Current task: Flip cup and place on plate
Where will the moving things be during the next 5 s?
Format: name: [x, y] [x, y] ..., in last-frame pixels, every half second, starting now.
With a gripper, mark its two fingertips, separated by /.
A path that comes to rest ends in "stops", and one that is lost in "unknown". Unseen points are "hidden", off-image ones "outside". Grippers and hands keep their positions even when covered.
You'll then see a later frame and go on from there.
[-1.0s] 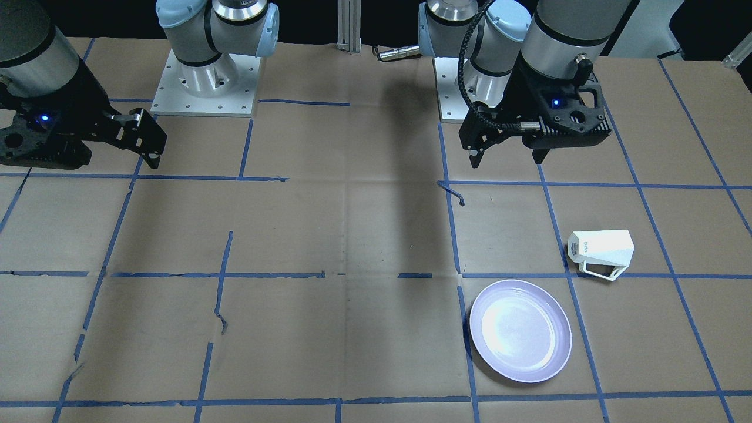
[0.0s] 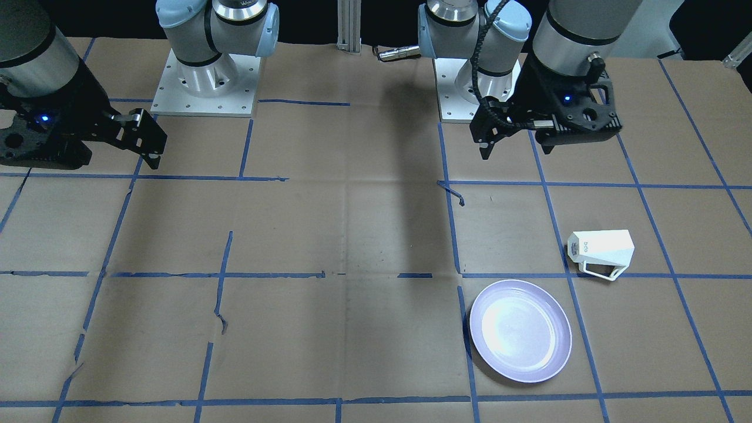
white faceted cup with handle: [602, 250] [602, 250] [602, 250] [602, 250] [602, 250] [602, 250] [602, 250] [602, 250] [602, 250] [614, 240] [630, 228]
robot's left gripper: [542, 153]/[487, 158] [636, 170]/[581, 172] [750, 185]/[699, 180] outside/[712, 185] [703, 230]/[685, 213] [639, 242]/[644, 220] [616, 240]/[629, 219] [616, 248]/[632, 229] [615, 248]/[626, 237] [620, 240]/[621, 239] [660, 211]/[661, 210]

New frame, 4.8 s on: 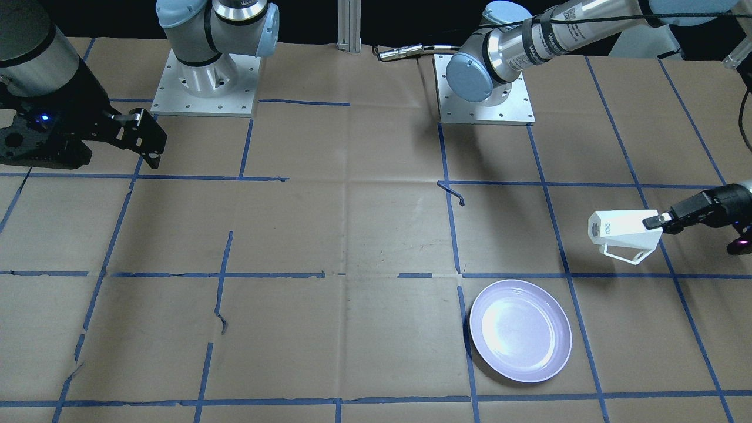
white faceted cup with handle: [625, 231] [640, 221] [655, 210] [608, 256] [575, 284] [556, 294] [537, 305] [526, 309] stops
robot's left gripper: [642, 226]/[643, 225] [687, 183]/[688, 182] [670, 204]/[670, 204] [604, 262]/[602, 262] [538, 275]/[535, 275] [513, 301]/[511, 301] [512, 312]/[510, 312] [523, 314]/[501, 314] [544, 285]/[496, 286] [532, 201]/[479, 203] [520, 148]/[465, 147]

